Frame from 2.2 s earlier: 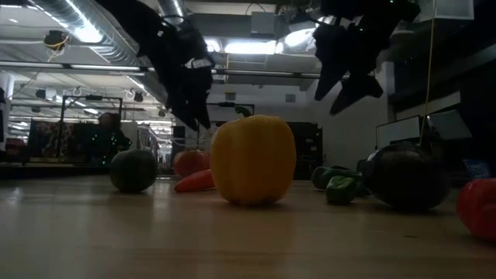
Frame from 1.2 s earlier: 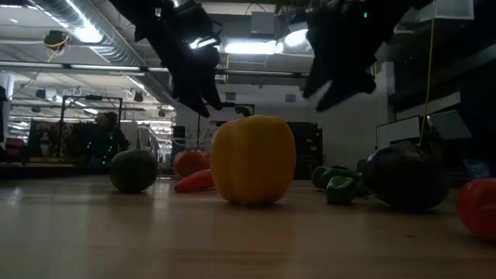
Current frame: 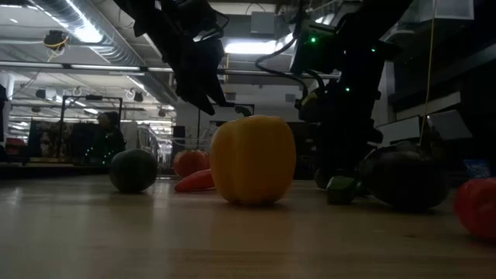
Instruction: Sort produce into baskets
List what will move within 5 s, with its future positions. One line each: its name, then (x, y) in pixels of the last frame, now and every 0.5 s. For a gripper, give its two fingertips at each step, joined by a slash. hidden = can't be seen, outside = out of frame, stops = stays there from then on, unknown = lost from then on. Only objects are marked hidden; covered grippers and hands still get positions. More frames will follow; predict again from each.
dark green cucumber: (357, 181) (354, 173) (365, 115) hidden hidden hidden hidden hidden hidden hidden hidden
robot's left gripper: (214, 114)/(224, 105) (214, 114)/(224, 105) (214, 114)/(224, 105) (213, 114)/(224, 105) (213, 114)/(224, 105) (213, 114)/(224, 105) (213, 114)/(224, 105) (214, 114)/(224, 105) (186, 97)/(194, 81) (121, 104)/(163, 87) (98, 141)/(158, 126)
robot's right gripper: (323, 178)/(338, 180) (327, 179)/(336, 180) (316, 111)/(322, 119) (423, 56)/(416, 72) outside outside outside outside outside outside outside

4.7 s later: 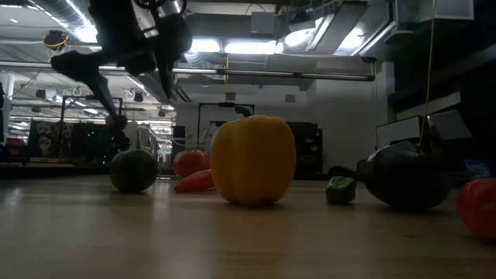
dark green lime: (133, 170) (133, 170) (134, 170) (143, 159) (165, 130) (187, 102) (181, 118) (176, 131) (174, 139) (171, 146) (167, 154)
robot's left gripper: (115, 115)/(167, 98) (103, 151)/(163, 137) (105, 183)/(168, 170) (117, 187)/(169, 175) (142, 172)/(177, 162) (181, 113)/(202, 100) (172, 121)/(189, 117) (172, 137)/(186, 138) (169, 138)/(183, 139) (168, 138)/(183, 139) (176, 126)/(191, 127)

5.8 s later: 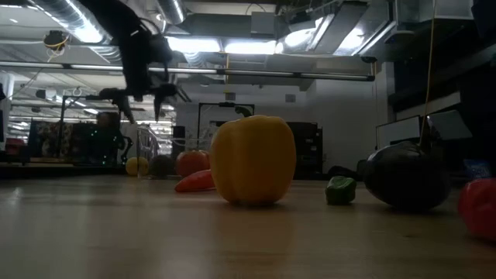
yellow lemon: (137, 167) (137, 167) (137, 167) (138, 167) (140, 162) (151, 142) (170, 126) (178, 126) (178, 141) (184, 164) (184, 164)
robot's left gripper: (135, 123)/(157, 122) (120, 146)/(144, 146) (123, 166)/(147, 166) (127, 168)/(146, 167) (128, 167)/(146, 167) (138, 143)/(155, 140) (170, 127)/(183, 122) (178, 125)/(189, 121) (171, 128)/(183, 124) stops
robot's right gripper: outside outside outside outside outside outside outside outside outside outside (452, 79)/(425, 105)

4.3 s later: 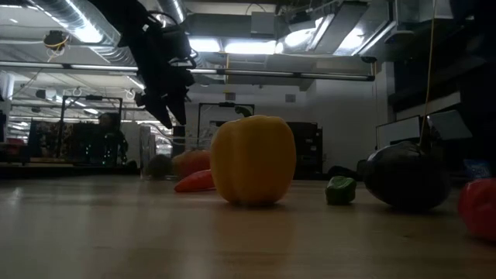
robot's right gripper: outside (485, 91)/(449, 108) (408, 78)/(395, 104) (403, 72)/(393, 101) (408, 64)/(394, 103) (393, 78)/(385, 111) (396, 123)/(392, 144) (404, 183)/(398, 187) (405, 175)/(400, 179) outside outside

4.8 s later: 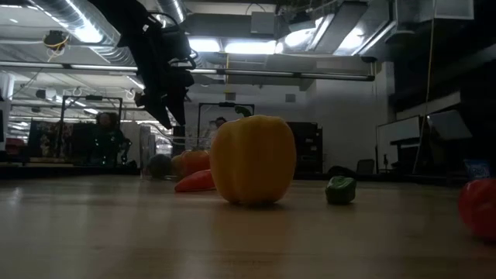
orange-red carrot: (209, 179) (209, 179) (209, 179) (209, 179) (209, 179) (209, 179) (209, 179) (209, 179) (239, 154) (275, 120) (289, 102)
robot's left gripper: (171, 129)/(183, 125) (171, 129)/(183, 125) (171, 129)/(183, 125) (183, 122)/(194, 118) (212, 106)/(221, 97) (210, 111)/(219, 96) (200, 158)/(213, 152) (203, 185)/(217, 185) (223, 172)/(226, 171) (261, 130)/(265, 128) (276, 109)/(280, 106)
robot's right gripper: outside outside outside outside outside (360, 40)/(334, 63) (305, 60)/(292, 74) (295, 54)/(283, 69) (286, 48)/(276, 65) (303, 42)/(287, 68) (318, 53)/(302, 76)

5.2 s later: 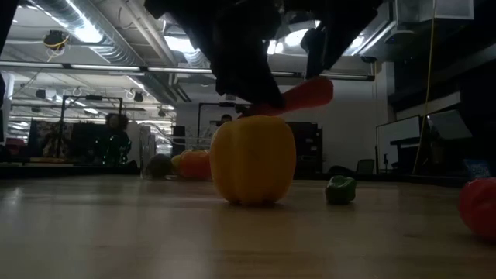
orange-red carrot: (290, 98) (304, 79) (305, 75) (305, 71) (366, 68) (476, 64) hidden hidden hidden hidden hidden
robot's left gripper: (277, 108)/(282, 104) (295, 87)/(300, 81) (298, 76)/(303, 70) (297, 80)/(304, 72) (293, 85)/(303, 74) (290, 87)/(300, 76) (291, 87)/(300, 75) stops
robot's right gripper: (323, 65)/(308, 81) (333, 70)/(316, 85) (331, 67)/(318, 81) (334, 65)/(325, 76) (409, 56)/(394, 71) outside outside outside outside outside outside

